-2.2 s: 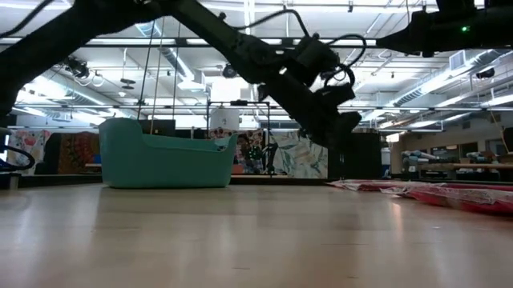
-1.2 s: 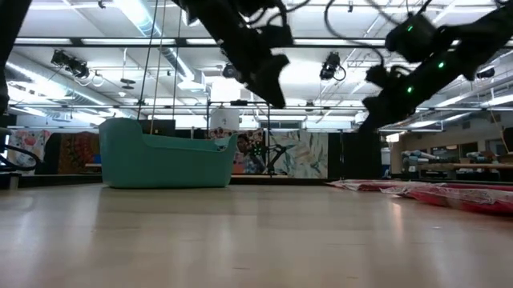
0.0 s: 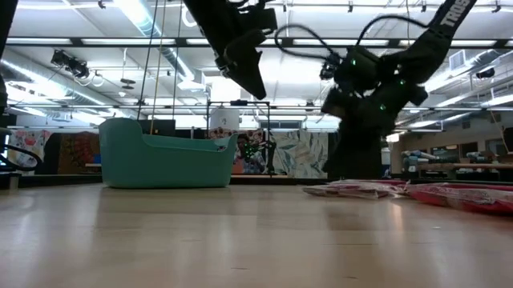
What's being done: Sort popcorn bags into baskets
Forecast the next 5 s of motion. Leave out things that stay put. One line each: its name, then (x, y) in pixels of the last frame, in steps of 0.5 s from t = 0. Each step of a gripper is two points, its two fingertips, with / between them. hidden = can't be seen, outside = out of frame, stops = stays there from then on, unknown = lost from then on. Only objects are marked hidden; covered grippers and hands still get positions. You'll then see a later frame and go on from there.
red popcorn bag: (354, 190) (348, 190) (331, 192) (317, 194) (309, 193) (287, 192) (244, 190) (213, 188) (213, 188) (216, 188) (222, 187)
robot's left gripper: (263, 98)/(266, 98) (254, 107)/(255, 107) (247, 110)/(249, 110) (271, 134)/(273, 134) (314, 153)/(316, 153) (322, 193)/(325, 194) (249, 187)/(248, 190) (223, 166)/(224, 167) (221, 177)/(225, 178) (214, 189)/(224, 191) (223, 189)/(215, 193)
robot's right gripper: (323, 167)/(323, 167) (360, 172)/(359, 172) (338, 182)/(337, 182) (341, 137)/(341, 137) (379, 109)/(379, 109) (378, 110)/(378, 110) (374, 112)/(374, 112) (371, 112)/(372, 112) (369, 111)/(370, 111) stops

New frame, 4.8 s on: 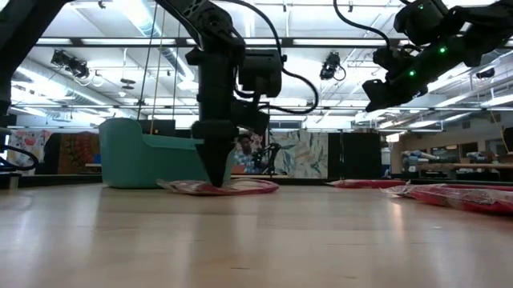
red popcorn bag: (219, 187) (228, 187) (228, 187) (228, 187) (226, 187) (225, 184) (226, 141) hidden hidden hidden hidden
robot's left gripper: (218, 190)/(217, 193) (238, 159)/(231, 163) (243, 162)/(247, 171) (233, 177)/(236, 190) (221, 185)/(222, 198) (217, 190)/(217, 190) (234, 123)/(234, 123) (190, 82)/(190, 82) (162, 127)/(162, 127) (160, 134)/(162, 139) (186, 117)/(192, 117)
robot's right gripper: (367, 110)/(367, 110) (366, 110)/(366, 110) (366, 110)/(366, 110) (365, 110)/(366, 110) (364, 110)/(365, 110) (364, 110)/(364, 110) (365, 111)/(365, 111) (364, 110)/(364, 110) (364, 110)/(364, 110) (354, 113)/(355, 113) (352, 140)/(353, 140)

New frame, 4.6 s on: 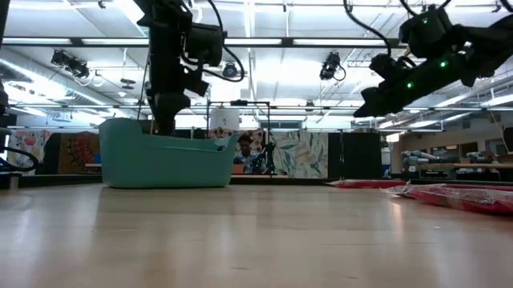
red popcorn bag: (368, 184) (362, 184) (356, 183) (343, 184) (328, 186) (327, 186) (327, 186) (326, 186) (285, 186) (232, 186) (231, 186)
robot's left gripper: (164, 133)/(167, 138) (195, 112)/(201, 111) (200, 108)/(206, 106) (208, 103)/(214, 100) (233, 107)/(239, 103) (255, 137)/(261, 135) (288, 158)/(296, 158) (304, 178)/(311, 181) (242, 195)/(245, 199) (246, 154)/(253, 156) (257, 175)/(271, 183)
robot's right gripper: (355, 116)/(355, 115) (353, 149)/(354, 148) (360, 179)/(361, 179) (336, 186)/(336, 186) (322, 170)/(322, 170) (343, 136)/(343, 136) (349, 126)/(349, 126) (357, 115)/(357, 115) stops

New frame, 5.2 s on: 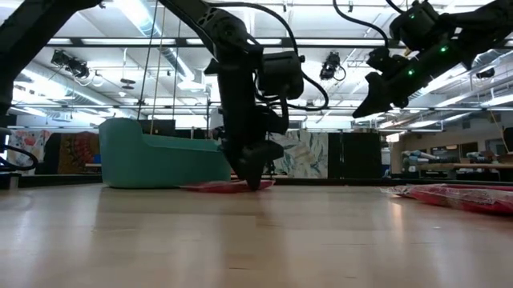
red popcorn bag: (227, 186) (216, 186) (213, 180) (203, 129) (194, 116) (185, 129) (176, 143) stops
robot's left gripper: (245, 180)/(258, 190) (229, 184)/(236, 194) (233, 186)/(233, 187) (237, 132)/(237, 132) (191, 115)/(191, 116) (177, 138)/(177, 139) (175, 136)/(175, 142) (214, 116)/(216, 118) (252, 100)/(253, 100) (256, 117)/(256, 118) (240, 122)/(241, 123)
robot's right gripper: (353, 116)/(354, 116) (352, 116)/(352, 116) (352, 116)/(352, 116) (352, 117)/(353, 117) (352, 116)/(352, 116) (349, 115)/(349, 115) (350, 119)/(350, 119) (362, 130)/(362, 130) (337, 109)/(337, 109) (348, 129)/(348, 130) (458, 155)/(458, 155)

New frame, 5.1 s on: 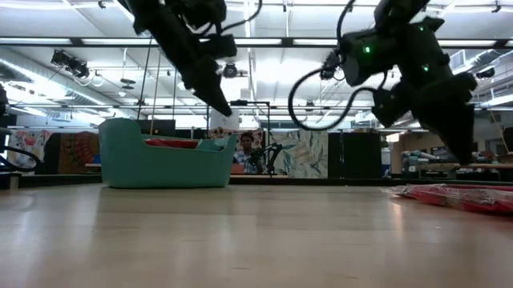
red popcorn bag: (455, 193) (378, 192) (301, 191) (298, 191) (291, 190) (284, 188) (280, 187) (280, 187) (279, 187) (269, 163) (229, 106)
robot's left gripper: (233, 116)/(234, 116) (227, 84)/(229, 82) (228, 85)/(228, 83) (257, 121)/(259, 120) (281, 174)/(280, 174) (276, 190)/(281, 192) (291, 174)/(296, 176) (295, 174)/(303, 188) (283, 187)/(287, 196) (280, 167)/(280, 168) (243, 86)/(244, 87)
robot's right gripper: (472, 163)/(472, 163) (340, 176)/(340, 176) (333, 134)/(333, 134) (314, 109)/(314, 110) (319, 114)/(319, 115) (337, 96)/(337, 96) (340, 100)/(340, 100) stops

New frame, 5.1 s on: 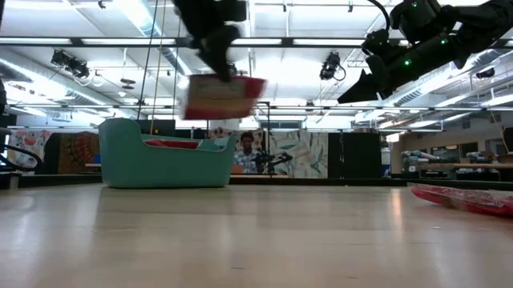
red popcorn bag: (222, 97) (169, 122) (172, 135) stops
red popcorn bag: (472, 200) (472, 200) (472, 200) (472, 200) (472, 200) (434, 198) (370, 195) (306, 192) (256, 188) stops
robot's left gripper: (233, 82)/(233, 82) (179, 113)/(179, 113) (169, 123)/(171, 126) (225, 99)/(228, 98) (229, 120)/(232, 122) (227, 118)/(229, 120) (219, 103)/(221, 104) (216, 77)/(218, 76) (218, 98)/(219, 97) (246, 149)/(247, 152) (252, 183)/(248, 191)
robot's right gripper: (338, 100)/(338, 100) (338, 99)/(338, 99) (338, 100)/(338, 100) (337, 99)/(337, 99) (337, 102)/(337, 103) (453, 117)/(453, 117) outside (332, 182)/(332, 183) (298, 108)/(297, 109) (310, 99)/(310, 99) (316, 92)/(316, 92)

